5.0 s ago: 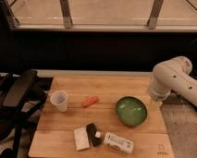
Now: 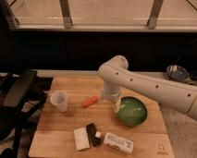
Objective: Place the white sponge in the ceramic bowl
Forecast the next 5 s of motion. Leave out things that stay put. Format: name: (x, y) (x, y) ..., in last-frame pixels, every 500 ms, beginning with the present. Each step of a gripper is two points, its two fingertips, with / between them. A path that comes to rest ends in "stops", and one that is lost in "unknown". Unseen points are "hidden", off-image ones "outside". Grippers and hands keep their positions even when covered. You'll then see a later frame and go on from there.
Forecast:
robot's right gripper: (116, 113)/(100, 104) (112, 111)/(101, 106) (110, 110)/(102, 106) (117, 108)/(114, 106) (118, 112)/(102, 108) (102, 113)/(81, 113) (98, 113)/(88, 112) (97, 114)/(78, 114) (84, 121)/(65, 125) (82, 128)/(63, 132) (83, 127)/(64, 131)

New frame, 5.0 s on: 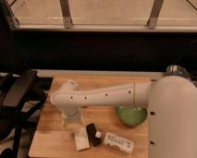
white sponge: (82, 139) (83, 137) (84, 135) (86, 133) (87, 131) (88, 128) (90, 126) (91, 124) (92, 122) (93, 120) (95, 118)
robot's right gripper: (83, 127)/(64, 131) (84, 128)/(66, 131) (84, 130)/(65, 134) (87, 138)/(68, 141) (87, 135)/(69, 137) (87, 136)/(69, 139) (86, 136)/(71, 138) (84, 134)/(73, 136) (82, 130)/(76, 131) (85, 123)/(79, 124) (95, 115)/(89, 115)

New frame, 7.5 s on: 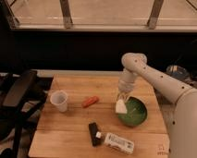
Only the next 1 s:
white sponge: (121, 106) (123, 105) (125, 105)

